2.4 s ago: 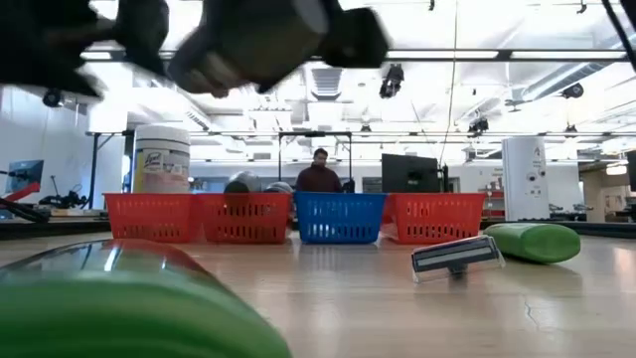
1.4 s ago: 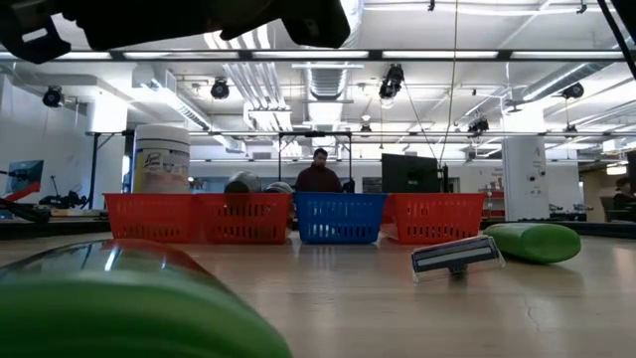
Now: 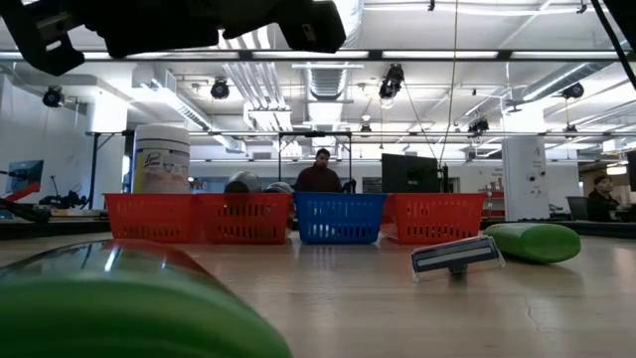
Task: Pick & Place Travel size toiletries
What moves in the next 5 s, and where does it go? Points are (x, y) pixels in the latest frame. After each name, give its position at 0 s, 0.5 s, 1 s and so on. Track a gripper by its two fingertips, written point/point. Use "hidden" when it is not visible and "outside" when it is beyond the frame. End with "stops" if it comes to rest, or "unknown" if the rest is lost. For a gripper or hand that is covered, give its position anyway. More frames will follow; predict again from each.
robot's left gripper: (237, 13)/(219, 26) (240, 2)/(210, 21) outside outside outside outside outside outside outside/(215, 2) outside outside
robot's right gripper: (196, 4)/(227, 50) (205, 12)/(235, 57) outside/(246, 37) outside outside outside outside outside outside outside/(256, 4) outside/(242, 12)

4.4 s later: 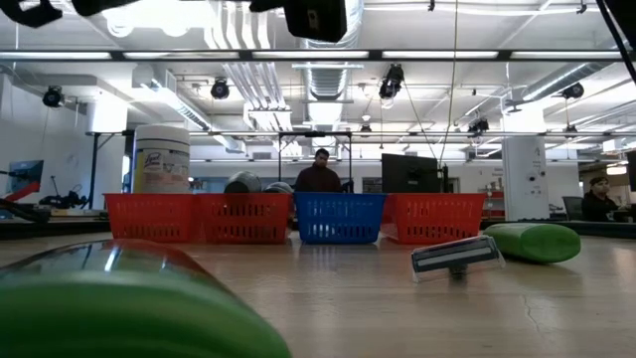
dark grey bottle: hidden hidden (219, 0) (222, 1) (224, 0) (226, 0) (227, 0) (232, 12) (234, 33) (227, 65) (222, 102)
robot's left gripper: outside outside outside outside outside outside outside outside (226, 28)/(215, 38) (231, 59)/(223, 69) (221, 101)/(220, 109)
robot's right gripper: outside outside/(242, 10) outside/(233, 7) outside/(232, 6) outside/(233, 3) outside/(234, 4) outside/(235, 5) outside/(238, 17) (226, 7)/(249, 59) (250, 3)/(280, 62) (353, 15)/(395, 30)

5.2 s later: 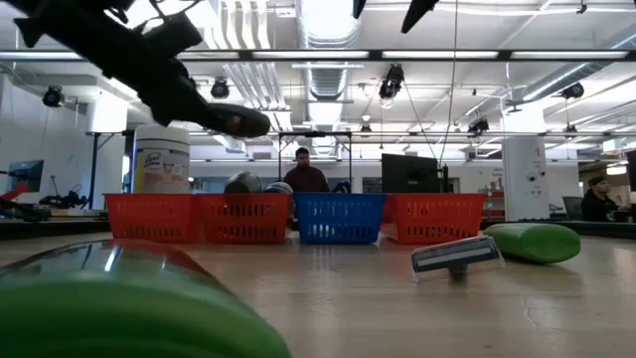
dark grey bottle: (222, 116) (218, 148) (235, 174) (243, 173) stops
razor with clear cap: (456, 259) (456, 259) (456, 259) (456, 259) (456, 259) (456, 259) (456, 259) (450, 259) (427, 242) (439, 160) (444, 170)
red plastic basket: (244, 218) (244, 218) (266, 218) (273, 219) stops
blue plastic basket: (340, 218) (340, 218) (364, 218) (369, 218) stops
red plastic basket: (432, 218) (432, 218) (454, 218) (460, 218) stops
grey bottle with dark cap: (242, 189) (242, 189) (249, 185) (256, 186) stops
grey bottle with white label: (278, 197) (278, 197) (294, 197) stops
robot's left gripper: (216, 113)/(220, 119) (199, 145)/(208, 144) (219, 172)/(229, 172) (227, 166)/(239, 164) (227, 163)/(244, 161) (221, 128)/(232, 129) (195, 113)/(198, 114) (185, 105)/(186, 106) (184, 98)/(183, 98) (190, 96)/(191, 95) (192, 99)/(195, 99)
robot's right gripper: (359, 20)/(403, 33) (370, 48)/(412, 55) (373, 49)/(409, 55) (375, 49)/(406, 54) (373, 49)/(406, 54) (396, 58)/(437, 69) (410, 134)/(489, 152) (423, 265)/(508, 265) (441, 305)/(455, 305) (458, 120)/(459, 120) (459, 194)/(461, 194)

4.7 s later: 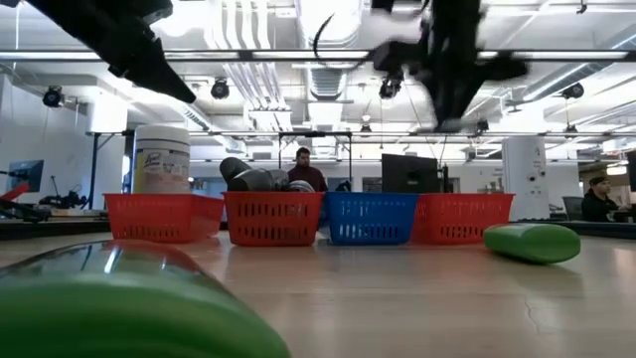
razor with clear cap: (444, 127) (444, 198) hidden hidden hidden hidden hidden hidden hidden hidden hidden
green travel bottle: (532, 243) (532, 243) (532, 243) (532, 243) (472, 196) (334, 33) (335, 27) (337, 23) (336, 24) (330, 31) (291, 58)
robot's left gripper: (192, 99)/(194, 98) (192, 100)/(195, 99) (192, 102)/(194, 101) (193, 103)/(191, 102) (192, 103)/(187, 103) (222, 25)/(202, 46) (286, 17)/(270, 39) (321, 12)/(305, 36) (324, 28)/(315, 41) (315, 53)/(309, 63) (305, 69)/(300, 78)
robot's right gripper: (448, 137)/(449, 137) (448, 192)/(457, 192) (455, 138)/(498, 142) (494, 248)/(574, 242) (477, 227)/(494, 228) (331, 35)/(341, 55) (335, 26)/(344, 48) (343, 16)/(351, 39) (344, 10)/(352, 35) (336, 13)/(349, 48) (330, 3)/(350, 49)

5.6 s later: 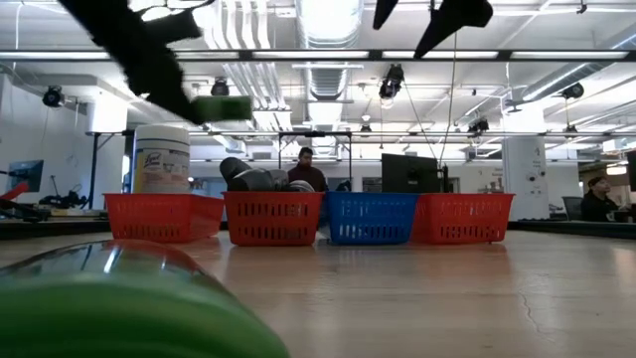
green travel bottle: (217, 108) (175, 154) (161, 225) stops
green travel bottle: (124, 308) (124, 308) (124, 308) (124, 308) (124, 308) (124, 308) (141, 307) (168, 212) (184, 130) (165, 178) (167, 193)
robot's left gripper: (205, 115)/(206, 118) (154, 160)/(164, 153) (150, 192)/(169, 178) (164, 141)/(168, 119) (184, 45)/(94, 20) (210, 86)/outside (269, 279)/outside (212, 266)/(129, 273) (171, 125)/(186, 114) (161, 179)/(179, 170) (178, 174)/(194, 162)
robot's right gripper: (377, 33)/(414, 60) (372, 49)/(412, 70) (346, 39)/(393, 87) (283, 47)/(382, 127) (477, 25)/(536, 62) (532, 42)/(576, 78) (557, 46)/(588, 86) (566, 50)/(595, 88) (538, 47)/(568, 82) (525, 48)/(560, 82) (449, 51)/(482, 85)

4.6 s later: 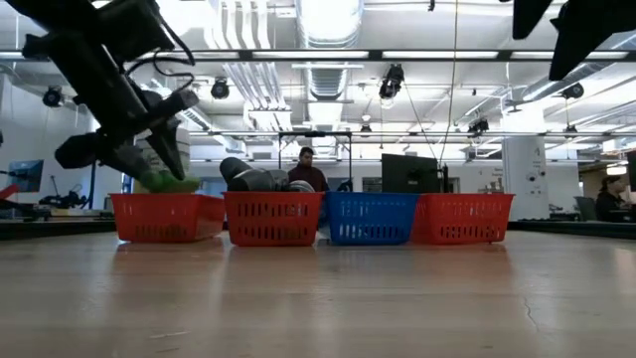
green travel bottle: (167, 185) (167, 195) (167, 206) (167, 212) stops
robot's left gripper: (160, 186)/(181, 176) (199, 140)/(211, 127) (192, 76)/(187, 66) (174, 93)/(175, 90) (147, 68)/(156, 68) (71, 49)/(87, 50) (109, 111)/(121, 107) (96, 139)/(109, 135) stops
robot's right gripper: (522, 45)/(557, 81) (422, 38)/(452, 71) (339, 64)/(364, 94) (347, 28)/(362, 37) (344, 29)/(363, 43) (343, 27)/(363, 45) (343, 27)/(363, 45) (343, 27)/(363, 45) (343, 27)/(363, 45) (378, 4)/(396, 26) (446, 20)/(457, 40)

